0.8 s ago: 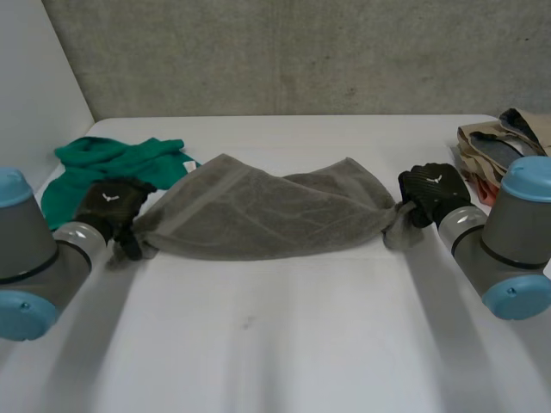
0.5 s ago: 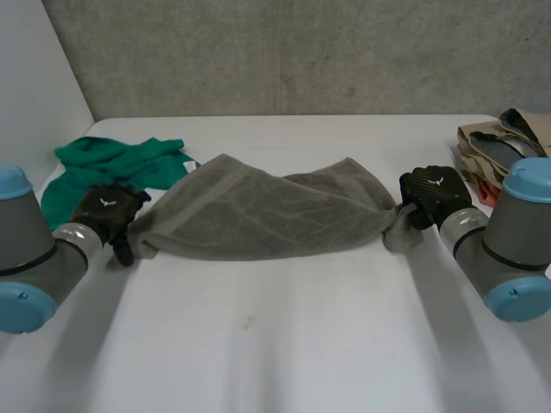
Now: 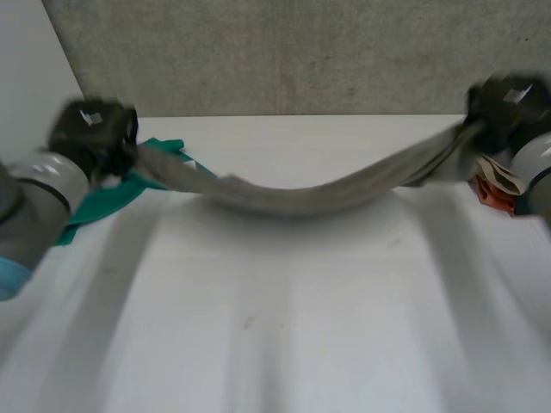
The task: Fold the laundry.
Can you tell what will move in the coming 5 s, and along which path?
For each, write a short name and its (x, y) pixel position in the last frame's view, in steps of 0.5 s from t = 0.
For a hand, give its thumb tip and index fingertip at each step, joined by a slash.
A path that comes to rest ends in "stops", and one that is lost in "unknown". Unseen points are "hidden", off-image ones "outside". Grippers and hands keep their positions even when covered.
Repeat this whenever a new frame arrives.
gray towel: (297, 182) (301, 215) (269, 199) (250, 190) (250, 193) (220, 172) (344, 194) (293, 39) (293, 206) (293, 210) (294, 214)
left robot hand: (126, 169)/(132, 153) (155, 145)/(165, 120) (172, 112)/(181, 85) (186, 88)/(195, 60) (196, 76)/(206, 47) (142, 36)/(157, 17) (157, 185)/(161, 168) (129, 12)/(140, 2) (169, 220)/(174, 206) (155, 241)/(168, 210) (142, 262)/(162, 214)
right robot hand: (479, 146)/(469, 126) (417, 108)/(406, 88) (421, 153)/(413, 105) (393, 204)/(386, 141) (315, 266)/(310, 204) (328, 236)/(320, 215) (442, 151)/(425, 138) (482, 5)/(472, 0) (413, 221)/(401, 201) (429, 213)/(413, 190) (446, 205)/(424, 178)

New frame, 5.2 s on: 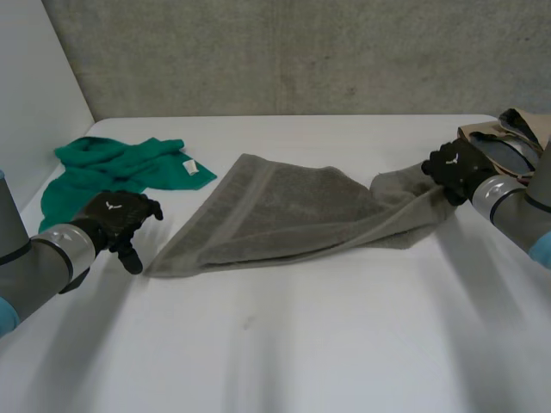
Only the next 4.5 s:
gray towel: (294, 215) (316, 217) (319, 191) (316, 158) (314, 125) (308, 69) (293, 76) (302, 208) (308, 237) (303, 235)
left robot hand: (137, 270)/(160, 216) (164, 279)/(187, 238) (136, 219)/(156, 185) (95, 141)/(110, 113) (53, 64)/(64, 41) outside (105, 90)/(113, 73) (105, 259)/(121, 236) (124, 230)/(138, 211) (153, 193)/(164, 137)
right robot hand: (452, 201)/(429, 174) (483, 196)/(470, 178) outside outside outside outside (486, 103)/(476, 84) (524, 256)/(502, 233) (495, 225)/(478, 203) (458, 214)/(443, 162)

